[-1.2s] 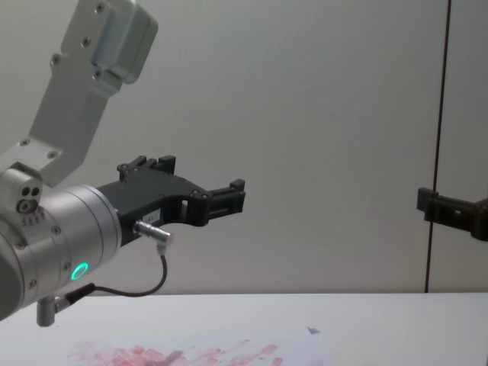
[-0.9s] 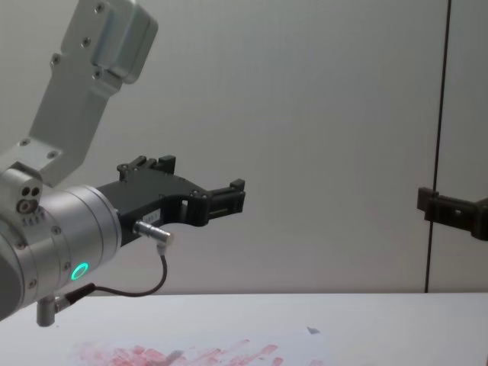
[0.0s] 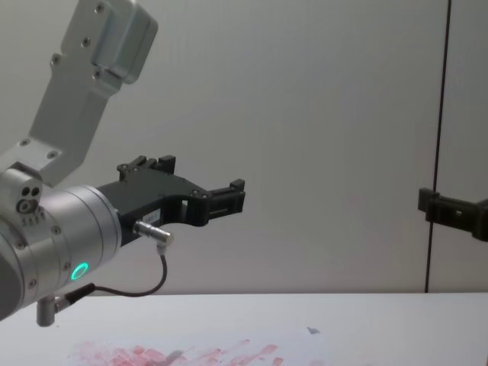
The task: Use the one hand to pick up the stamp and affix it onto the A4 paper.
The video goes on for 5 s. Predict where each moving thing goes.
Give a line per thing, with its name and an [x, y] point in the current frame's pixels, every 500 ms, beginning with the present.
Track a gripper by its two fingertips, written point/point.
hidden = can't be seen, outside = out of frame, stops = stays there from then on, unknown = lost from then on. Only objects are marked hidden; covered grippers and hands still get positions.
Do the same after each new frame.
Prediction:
wooden stamp: hidden hidden hidden hidden hidden hidden hidden [484, 352] [447, 318] [368, 305] [287, 350]
right gripper: [422, 199]/[486, 188] [455, 227]/[486, 216] outside outside outside outside outside outside [435, 321]/[456, 314] [354, 306]/[377, 301] [274, 355]/[297, 349]

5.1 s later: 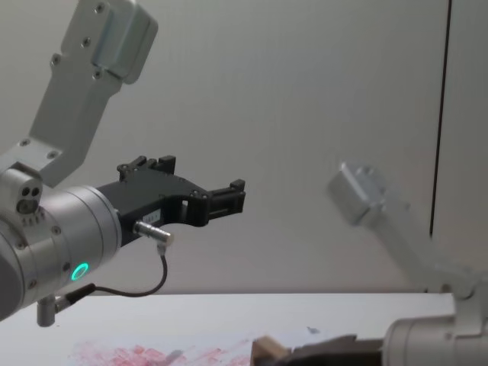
wooden stamp: [271, 358] hidden hidden [330, 348] [418, 328] [476, 338] [482, 342] [485, 348] [485, 357] stops
white A4 paper with red marks: [203, 351] [203, 351] [213, 349] [220, 348] stops
right gripper: [258, 364]/[281, 358] outside outside [320, 350]/[342, 347] [407, 332]/[429, 325] [464, 339]/[486, 332] outside outside outside outside outside

